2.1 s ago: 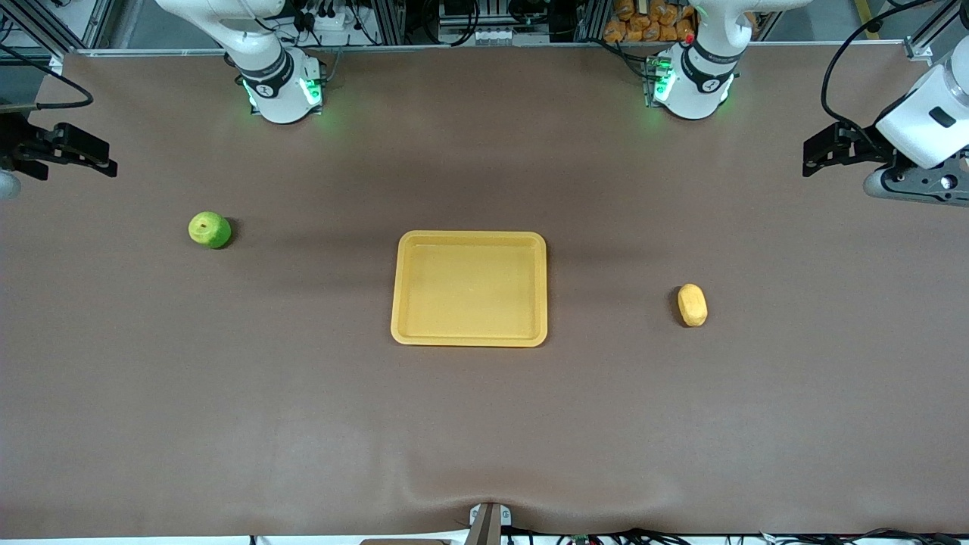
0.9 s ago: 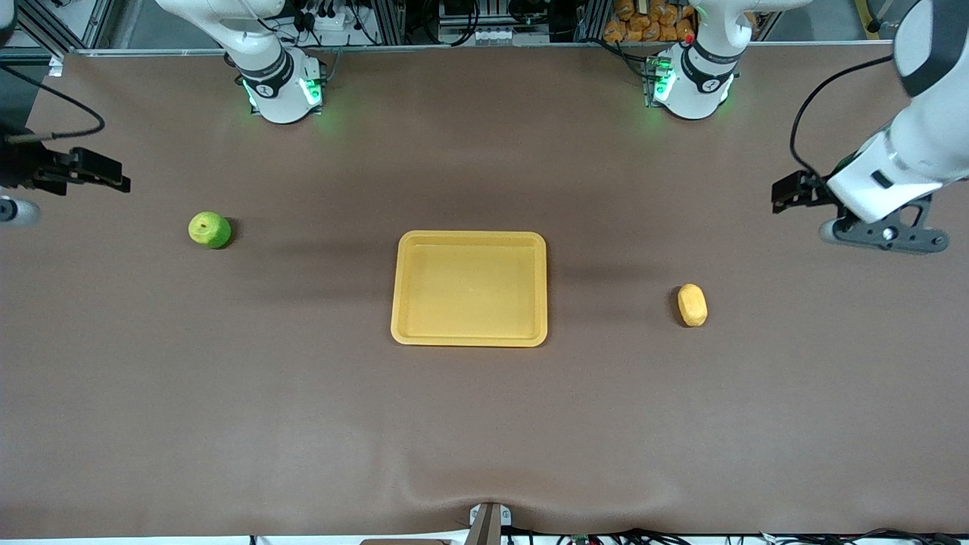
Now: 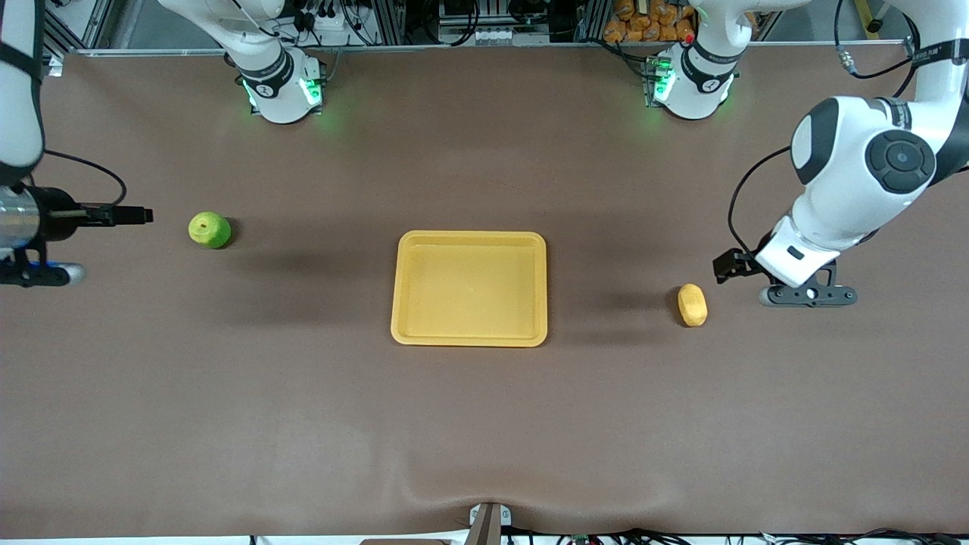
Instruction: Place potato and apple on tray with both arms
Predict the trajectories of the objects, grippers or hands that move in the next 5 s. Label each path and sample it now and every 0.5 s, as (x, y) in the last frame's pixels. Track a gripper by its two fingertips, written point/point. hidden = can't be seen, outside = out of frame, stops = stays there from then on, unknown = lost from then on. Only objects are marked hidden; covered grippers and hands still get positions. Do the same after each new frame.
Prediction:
yellow potato: (692, 304) (692, 304) (692, 304) (692, 304) (692, 304) (692, 304) (700, 311) (677, 295) (627, 267) (557, 260) (537, 267)
robot's left gripper: (724, 284)/(774, 284) (717, 304)/(762, 301) (699, 310)/(740, 308) (686, 315)/(725, 312) (674, 315)/(711, 313) (679, 313)/(699, 311) (691, 324)/(710, 319) (671, 306)/(695, 303) (610, 278)/(634, 274) (548, 267)/(570, 261) (528, 289)/(549, 280)
robot's right gripper: (101, 215)/(150, 215) (124, 218)/(169, 220) (144, 216)/(184, 219) (157, 225)/(193, 224) (172, 232)/(206, 229) (182, 236)/(215, 232) (193, 231)/(225, 226) (199, 226)/(225, 220) (181, 224)/(208, 218) (176, 225)/(205, 218) (201, 222)/(232, 218)

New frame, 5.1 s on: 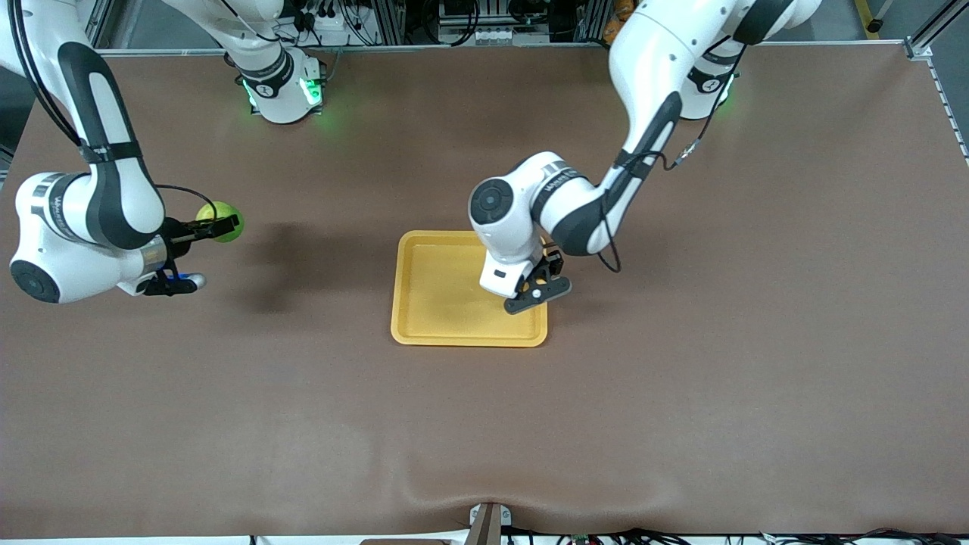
green apple: (221, 223) (242, 220) (265, 223) (292, 231) (329, 241) (367, 251) (395, 262) (423, 272) (426, 279) stops
robot's left gripper: (527, 290)/(548, 281) (518, 287)/(538, 278) (520, 289)/(539, 280) (508, 293)/(544, 277) (528, 296)/(567, 277) (607, 292)/(654, 277) (685, 263)/(737, 255) (730, 235)/(786, 237) (793, 220)/(850, 224) (828, 199)/(895, 203) (817, 181)/(885, 188)
robot's right gripper: (204, 222)/(235, 219) (225, 218)/(258, 218) (249, 220)/(282, 224) (273, 226)/(308, 232) (311, 236)/(344, 244) (352, 244)/(385, 256) (387, 262)/(417, 275) (411, 264)/(440, 278) (413, 273)/(442, 286) stops

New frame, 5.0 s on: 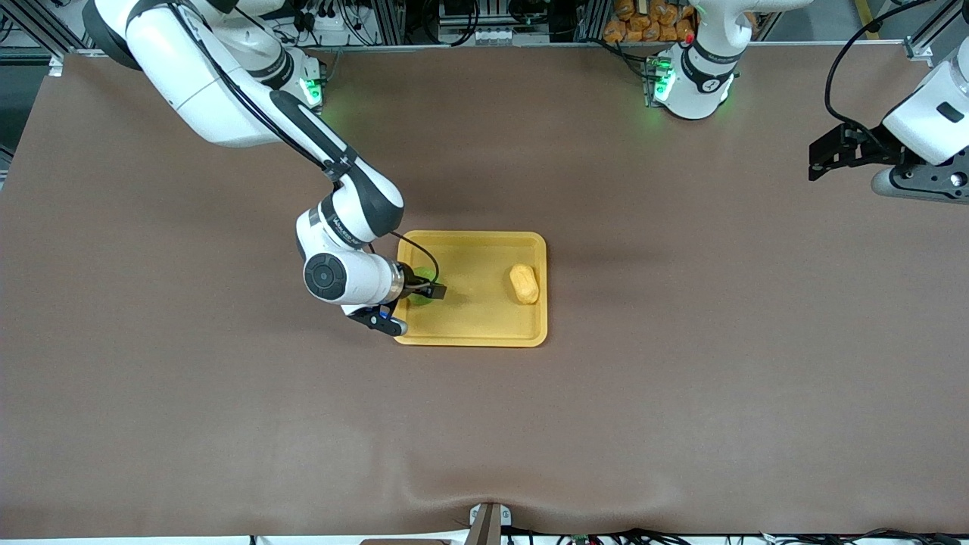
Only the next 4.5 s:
robot's right gripper: (406, 275)/(440, 288) (392, 265)/(429, 278) (360, 252)/(400, 265) (313, 248)/(355, 264) (273, 262)/(314, 282) (197, 245)/(242, 267) (128, 212)/(184, 227) (82, 202)/(139, 211) (73, 179)/(128, 186) (20, 176)/(84, 183)

